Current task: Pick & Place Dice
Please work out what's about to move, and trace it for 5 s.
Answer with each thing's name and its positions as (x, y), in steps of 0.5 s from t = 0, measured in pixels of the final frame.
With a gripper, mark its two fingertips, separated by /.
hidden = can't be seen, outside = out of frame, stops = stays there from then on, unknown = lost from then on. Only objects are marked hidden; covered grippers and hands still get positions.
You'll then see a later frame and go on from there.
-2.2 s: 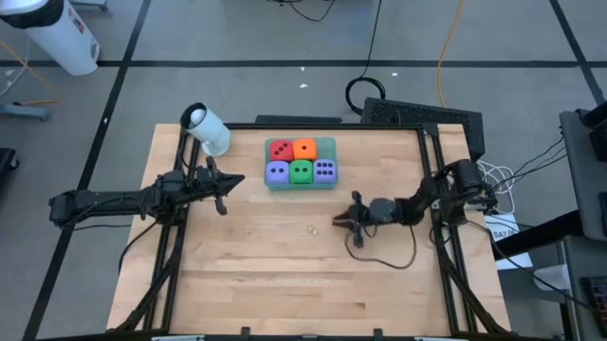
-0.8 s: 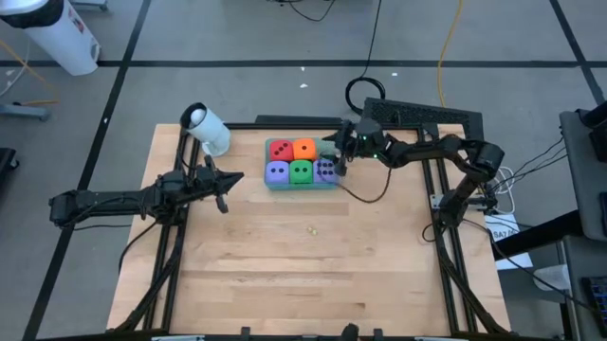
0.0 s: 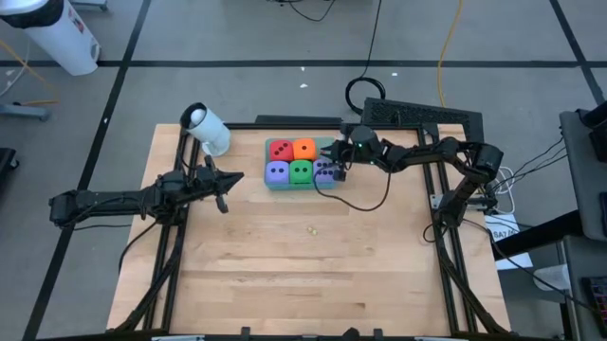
robot's left gripper: (244, 175)/(244, 175) (244, 175)/(244, 175) (256, 168)/(256, 168) (296, 147)/(296, 147) (318, 147)/(318, 147) (320, 148)/(320, 148) (319, 147)/(319, 147) (312, 142)/(312, 142) (271, 151)/(271, 151) (256, 154)/(257, 155) (256, 153)/(257, 154)
robot's right gripper: (321, 151)/(321, 148) (320, 156)/(322, 143) (319, 155)/(321, 140) (319, 154)/(320, 139) (319, 152)/(322, 138) (318, 150)/(321, 135) (317, 149)/(320, 133) (321, 149)/(324, 134) (333, 176)/(331, 162) (338, 226)/(335, 211) (325, 238)/(324, 225)

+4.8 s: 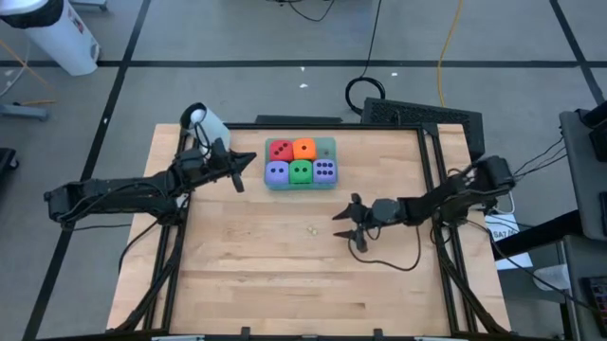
small pale die: (315, 233) (315, 233) (315, 233) (314, 231) (317, 221) (323, 183) (332, 144) hidden hidden hidden hidden
robot's right gripper: (334, 233)/(333, 219) (315, 238)/(315, 227) (312, 236)/(313, 225) (313, 231)/(314, 227) (313, 231)/(313, 227) (320, 178)/(321, 173) (327, 146)/(328, 143) (320, 151)/(325, 138) (322, 158)/(323, 149) (329, 193)/(329, 192) (327, 218)/(328, 214)

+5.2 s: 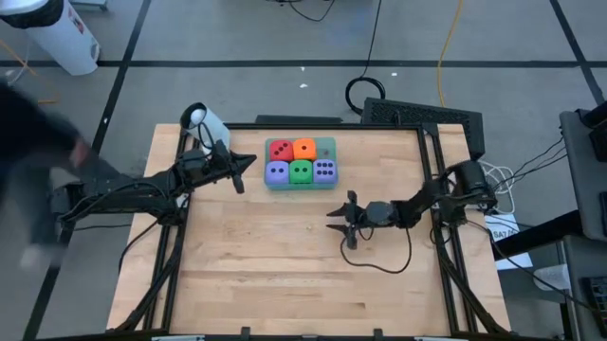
small yellow die: (309, 228) (309, 228) (309, 228) (309, 228) (311, 215) (318, 180) hidden hidden hidden hidden hidden
robot's left gripper: (256, 156)/(257, 157) (256, 156)/(257, 157) (257, 157)/(257, 158) (257, 156)/(257, 158) (257, 157)/(257, 158) (257, 157)/(257, 158) (256, 156)/(257, 157) (256, 156)/(257, 157) (251, 170)/(251, 171) (241, 174)/(241, 175) (240, 176)/(240, 176)
robot's right gripper: (326, 224)/(327, 216) (312, 233)/(312, 220) (308, 234)/(308, 221) (309, 231)/(309, 225) (308, 226)/(308, 223) (318, 162)/(319, 158) (326, 152)/(328, 146) (322, 148)/(327, 136) (350, 151)/(350, 150) (379, 161)/(379, 161) (383, 167)/(383, 167)

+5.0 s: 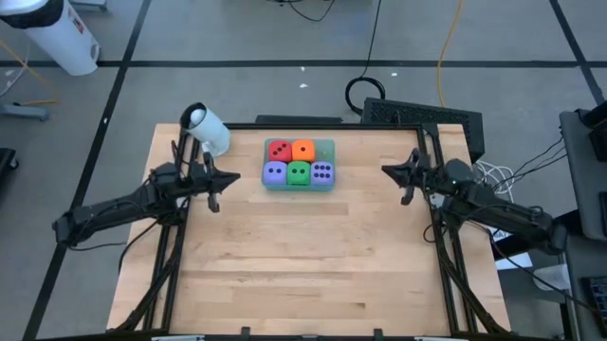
robot's right gripper: (383, 165)/(383, 165) (379, 173)/(379, 173) (378, 178)/(378, 178) stops

